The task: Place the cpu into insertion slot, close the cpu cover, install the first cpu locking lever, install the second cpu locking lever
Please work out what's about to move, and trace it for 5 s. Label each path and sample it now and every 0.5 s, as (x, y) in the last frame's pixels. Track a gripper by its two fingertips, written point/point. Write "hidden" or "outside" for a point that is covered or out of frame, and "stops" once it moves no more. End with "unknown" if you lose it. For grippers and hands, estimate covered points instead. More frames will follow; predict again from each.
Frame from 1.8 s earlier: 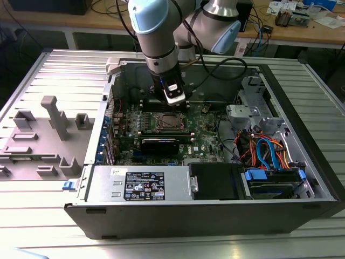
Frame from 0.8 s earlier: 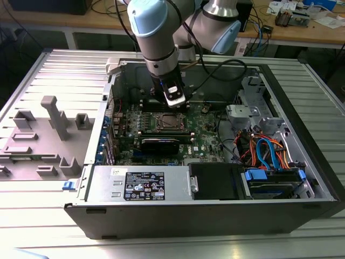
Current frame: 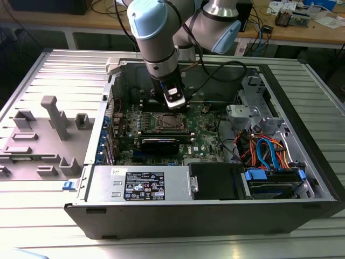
gripper: (177, 113)/(177, 113) (177, 112)/(177, 112) (177, 111)/(177, 111) (177, 107)/(177, 107) (177, 106)/(177, 106) (176, 107)/(176, 107) (172, 108)/(172, 108) (172, 109)/(172, 109) (171, 113)/(171, 113) stops

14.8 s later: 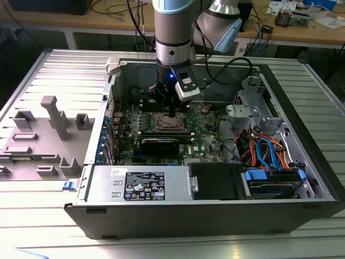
gripper: (173, 116)/(172, 116) (173, 116)/(172, 116) (173, 116)/(172, 116) (173, 118)/(173, 118) (173, 119)/(173, 119) (173, 120)/(173, 120) (173, 122)/(173, 122) stops

